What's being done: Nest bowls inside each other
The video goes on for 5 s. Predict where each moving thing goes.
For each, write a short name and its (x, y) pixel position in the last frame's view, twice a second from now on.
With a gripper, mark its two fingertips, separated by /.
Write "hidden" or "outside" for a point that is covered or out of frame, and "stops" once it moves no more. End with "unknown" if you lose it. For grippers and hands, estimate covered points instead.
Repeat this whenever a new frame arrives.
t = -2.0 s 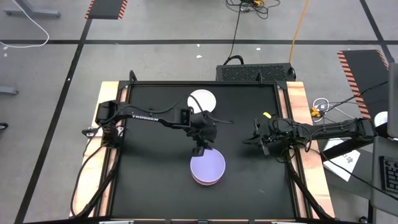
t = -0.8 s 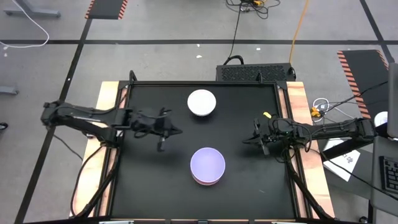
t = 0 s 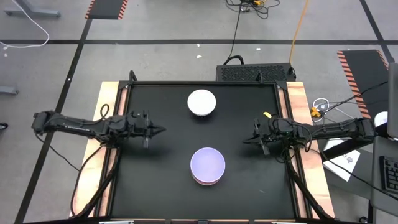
right gripper: (243, 142)/(243, 141) (243, 142)/(243, 141) (242, 140)/(242, 139) (240, 133)/(240, 132) (236, 121)/(236, 120) (225, 105)/(225, 103) (218, 91)/(218, 89) (221, 89)/(219, 87) (218, 93)/(215, 90) (216, 97)/(212, 93) (215, 99)/(210, 93)

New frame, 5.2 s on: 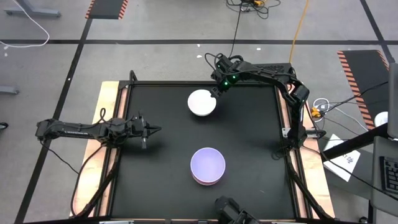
white bowl: (201, 103) (202, 103) (203, 104) (204, 105) (205, 105) (205, 109) (207, 127) (209, 146) (210, 156) (211, 159) (211, 161)
right gripper: (215, 99)/(209, 92) (214, 101)/(209, 95) (213, 103)/(208, 97) (212, 102)/(209, 98) (211, 99)/(210, 97) (212, 102)/(210, 99) (212, 118)/(210, 115) (213, 135)/(211, 132) (212, 144)/(210, 141) (213, 147)/(211, 144) (212, 149)/(210, 146)

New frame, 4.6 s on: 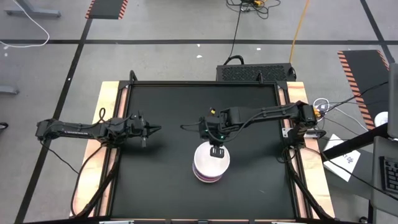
right gripper: (213, 147)/(211, 145) (212, 149)/(210, 146) (211, 150)/(209, 148) (211, 151)/(208, 148) (210, 150)/(207, 146) (209, 149)/(205, 144) (208, 147)/(204, 142) (207, 143)/(204, 137) (207, 138)/(205, 132) (205, 143)/(204, 136) (204, 147)/(204, 140)

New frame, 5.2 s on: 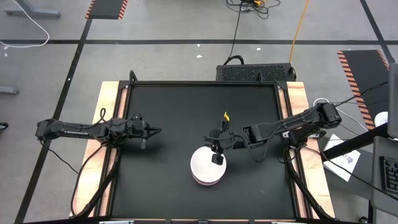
right gripper: (204, 146)/(204, 140) (206, 143)/(206, 138) (223, 141)/(223, 138) (239, 135)/(239, 134) (245, 134)/(245, 133) (246, 132)/(246, 131) (247, 129)/(247, 127) stops

